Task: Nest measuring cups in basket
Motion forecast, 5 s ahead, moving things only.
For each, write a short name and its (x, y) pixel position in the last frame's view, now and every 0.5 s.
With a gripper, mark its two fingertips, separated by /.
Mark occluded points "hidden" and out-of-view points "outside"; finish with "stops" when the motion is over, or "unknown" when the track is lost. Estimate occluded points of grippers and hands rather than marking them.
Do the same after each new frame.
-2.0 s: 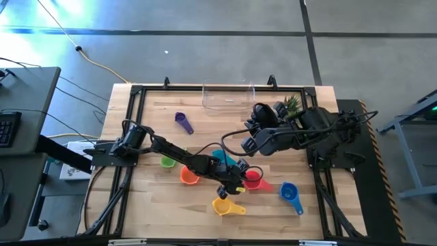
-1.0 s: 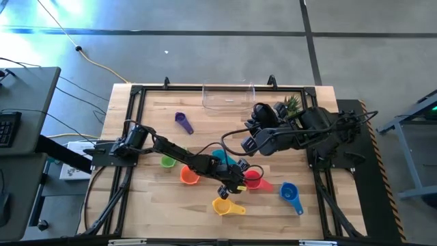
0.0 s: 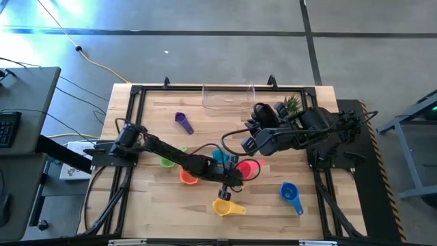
red measuring cup: (249, 169) (226, 166) (196, 165) (193, 166) (192, 167) (193, 168) stops
robot's left gripper: (241, 180)/(241, 180) (222, 177)/(222, 177) (197, 177)/(197, 177) (193, 178)/(193, 178) (192, 178)/(192, 178) (192, 177)/(192, 177) (191, 178)/(191, 180) (191, 178)/(192, 180) (191, 161)/(191, 163) (184, 160)/(184, 162) (186, 160)/(186, 162)
robot's right gripper: (245, 124)/(247, 122) (245, 124)/(247, 122) (246, 122)/(248, 121) (246, 123)/(248, 121) (246, 124)/(248, 122) (246, 126)/(248, 124) (246, 126)/(248, 125) (246, 129)/(248, 127) (247, 143)/(249, 141) (243, 168)/(245, 166) (226, 180)/(227, 179)

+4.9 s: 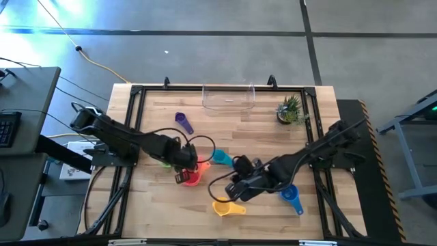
robot's left gripper: (186, 161)/(186, 163) (188, 156)/(189, 158) (190, 152)/(190, 153) (189, 156)/(190, 157) (190, 158)/(190, 158) (193, 159)/(193, 159) (196, 160)/(196, 160) (196, 163)/(196, 163) (195, 159)/(195, 159) (191, 154)/(191, 154) (186, 152)/(186, 152)
robot's right gripper: (230, 179)/(232, 177) (218, 177)/(219, 176) (213, 172)/(214, 171) (211, 176)/(212, 175) (209, 175)/(211, 174) (208, 170)/(210, 170) (203, 171)/(204, 171) (203, 170)/(205, 170) (205, 178)/(207, 178) (221, 178)/(223, 178) (245, 181)/(247, 181)

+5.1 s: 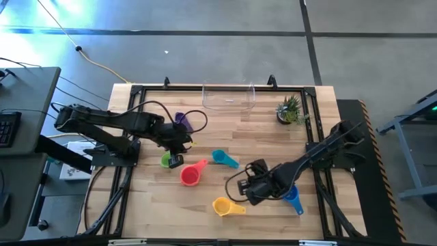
blue measuring cup: (291, 197) hidden hidden (291, 197) (291, 197) (292, 191) hidden hidden (251, 152) (254, 162) hidden
robot's right gripper: (250, 183)/(252, 182) (275, 192)/(277, 191) (283, 194)/(286, 192) (282, 192)/(287, 190) (280, 192)/(283, 191) (279, 191)/(279, 191) (257, 177)/(257, 177) (237, 164)/(237, 164) (243, 161)/(243, 161) (251, 170)/(251, 170) (251, 178)/(251, 178)

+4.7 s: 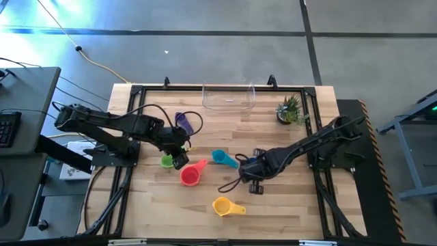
robot's left gripper: (185, 153)/(187, 158) (185, 153)/(187, 158) (185, 153)/(187, 158) (184, 153)/(187, 158) (184, 153)/(187, 157) (198, 144)/(201, 150) (217, 142)/(219, 149) (230, 145)/(232, 151) (236, 150)/(239, 157) (241, 158)/(244, 164) (242, 159)/(245, 165)
robot's right gripper: (251, 174)/(251, 174) (252, 179)/(252, 179) (250, 181)/(250, 180) (246, 184)/(246, 180) (236, 176)/(237, 172) (237, 162)/(238, 157) (250, 144)/(252, 140) stops

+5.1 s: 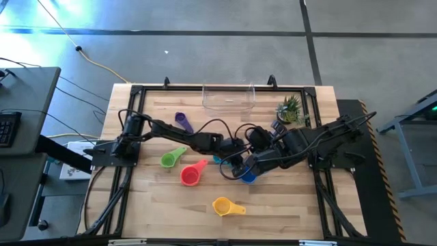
blue measuring cup: (253, 173) (252, 172) (251, 172) (248, 171) (244, 172) (235, 169) (210, 161) (194, 164) (193, 166) stops
robot's left gripper: (243, 159)/(245, 166) (242, 161)/(245, 167) (242, 162)/(244, 168) (240, 164)/(242, 169) (241, 170)/(241, 170) (231, 166)/(232, 167) (205, 161)/(205, 161) (186, 164)/(186, 164) (187, 166)/(187, 166) stops

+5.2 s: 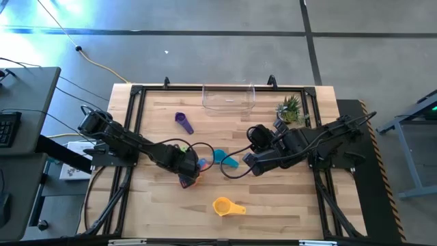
robot's left gripper: (186, 167)/(187, 169) (185, 167)/(187, 171) (185, 167)/(187, 173) (183, 166)/(186, 171) (181, 163)/(184, 169) (178, 158)/(180, 163) stops
robot's right gripper: (252, 140)/(255, 137) (252, 140)/(255, 137) (252, 140)/(255, 137) (251, 143)/(254, 140) (241, 154)/(245, 149) (223, 172)/(226, 165) (218, 189)/(221, 182) (220, 201)/(221, 193) (221, 201)/(223, 194) (222, 196)/(222, 196) (222, 195)/(222, 195)

